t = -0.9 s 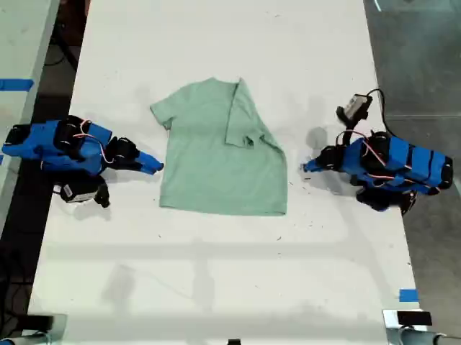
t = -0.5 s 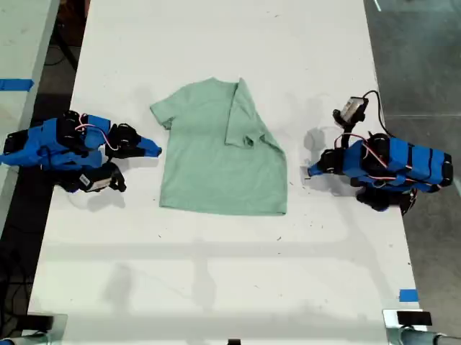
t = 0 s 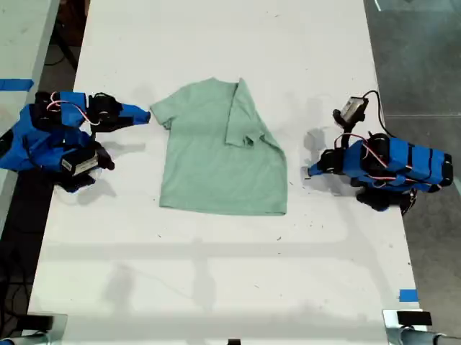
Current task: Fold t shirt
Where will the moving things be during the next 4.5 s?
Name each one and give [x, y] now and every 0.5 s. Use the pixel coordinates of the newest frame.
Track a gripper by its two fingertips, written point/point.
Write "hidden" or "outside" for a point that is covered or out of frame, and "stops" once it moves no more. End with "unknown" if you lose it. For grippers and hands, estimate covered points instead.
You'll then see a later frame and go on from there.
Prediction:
robot's left gripper: [155, 127]/[155, 127] [155, 95]/[162, 93] [151, 112]/[159, 111] [161, 112]/[163, 111] [171, 103]/[171, 103] [213, 114]/[213, 114] [221, 131]/[221, 131] [219, 137]/[219, 137] [210, 134]/[217, 134] [149, 80]/[152, 77]

